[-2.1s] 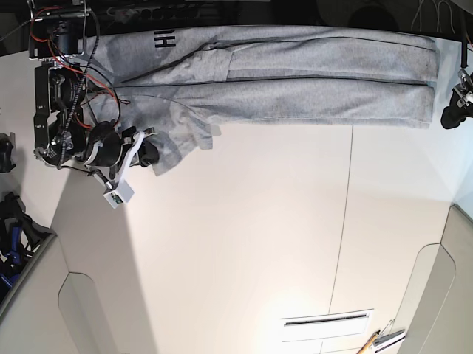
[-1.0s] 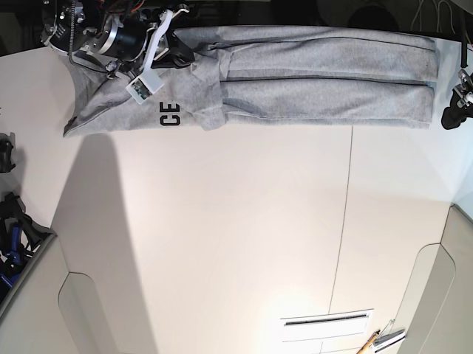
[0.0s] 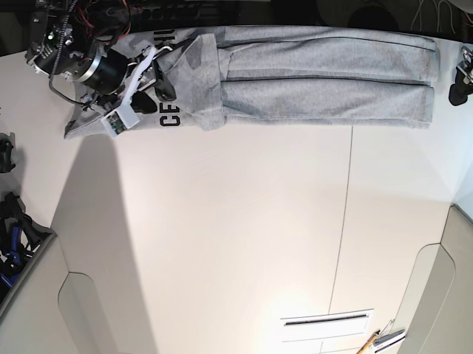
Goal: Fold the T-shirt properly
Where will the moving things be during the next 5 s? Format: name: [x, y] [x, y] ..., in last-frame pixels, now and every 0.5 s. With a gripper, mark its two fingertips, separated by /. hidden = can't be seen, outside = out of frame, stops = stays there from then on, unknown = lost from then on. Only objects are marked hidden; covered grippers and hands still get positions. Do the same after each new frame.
grey printed T-shirt: [247, 78] [247, 78] [247, 78] [247, 79] [233, 79] [210, 80] [197, 80] stops
robot's left gripper: [460, 97]/[450, 102] [442, 85]/[432, 91] [416, 92]/[405, 96] [412, 96]/[411, 96] [413, 114]/[411, 114] [319, 102]/[318, 101] [251, 99]/[249, 98] [245, 97]/[236, 88] [236, 95]/[228, 85] [243, 98]/[234, 88] [243, 98]/[234, 88]
robot's right gripper: [165, 102]/[149, 111] [135, 111]/[118, 118] [135, 111]/[118, 118] [135, 111]/[118, 118] [90, 118]/[73, 122] [61, 119]/[44, 120] [61, 117]/[45, 119] [61, 117]/[45, 119] [60, 117]/[43, 118] [67, 98]/[47, 97] [81, 101]/[68, 97]

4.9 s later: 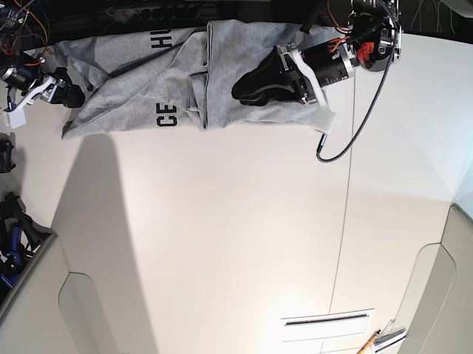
grey printed T-shirt: [194, 77] [194, 77] [195, 77] [197, 78] [213, 79] [250, 78] [256, 78] [262, 77] [260, 74] stops
robot's left gripper: [243, 98]/[234, 88] [244, 97]/[235, 87] [245, 106]/[235, 96] [313, 124]/[302, 119] [358, 85]/[357, 84] [339, 75]/[338, 74] [318, 71]/[317, 71] [317, 71]/[317, 71] [317, 73]/[316, 72] [378, 99]/[369, 96] [340, 65]/[326, 57]
robot's right gripper: [77, 101]/[62, 97] [85, 99]/[72, 95] [81, 92]/[81, 92] [85, 109]/[84, 109] [125, 114]/[124, 114] [245, 88]/[244, 89] [301, 85]/[300, 87] [309, 84]/[308, 85] [340, 83]/[330, 96] [275, 158]/[261, 172] [209, 110]/[196, 120]

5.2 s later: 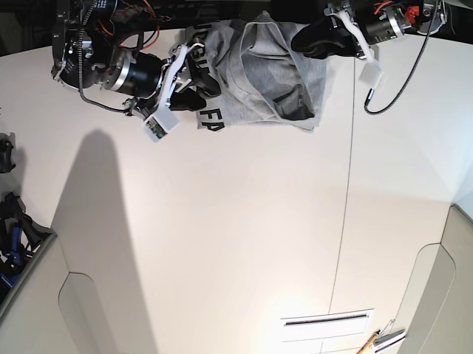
grey printed T-shirt: [258, 74] [258, 74] [259, 74] [264, 74] [271, 73] [271, 73] [273, 75] [284, 87] [260, 122] [150, 172] [101, 148]
robot's left gripper: [306, 51]/[292, 42] [289, 38]/[276, 27] [284, 37]/[283, 36] [344, 54]/[343, 53] [353, 57]/[339, 47] [391, 66]/[376, 57] [394, 66]/[379, 58] [394, 69]/[379, 61] [394, 69]/[379, 61] [391, 76]/[376, 68] [389, 77]/[374, 69]
robot's right gripper: [211, 99]/[198, 109] [211, 99]/[198, 109] [211, 99]/[198, 109] [211, 99]/[198, 109] [211, 100]/[198, 109] [249, 94]/[249, 94] [265, 70]/[265, 70] [266, 78]/[266, 78] [261, 109]/[260, 109] [129, 152]/[129, 152] [100, 120]/[100, 120]

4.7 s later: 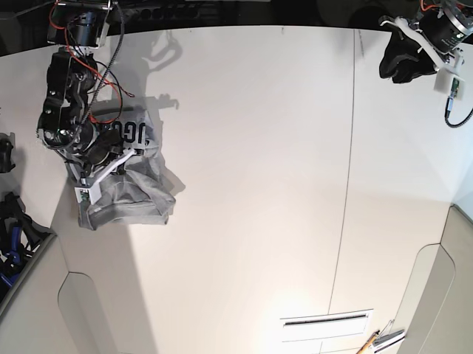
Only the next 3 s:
grey printed T-shirt: [120, 170] [89, 133] [75, 122] [70, 117] stops
robot's left gripper: [390, 77]/[375, 69] [389, 77]/[374, 69] [388, 78]/[373, 70] [385, 80]/[384, 79] [438, 36]/[437, 36] outside outside
robot's right gripper: [114, 141]/[114, 141] [83, 109]/[82, 109] [58, 131]/[57, 131] [50, 190]/[50, 190] [73, 51]/[73, 51] outside outside

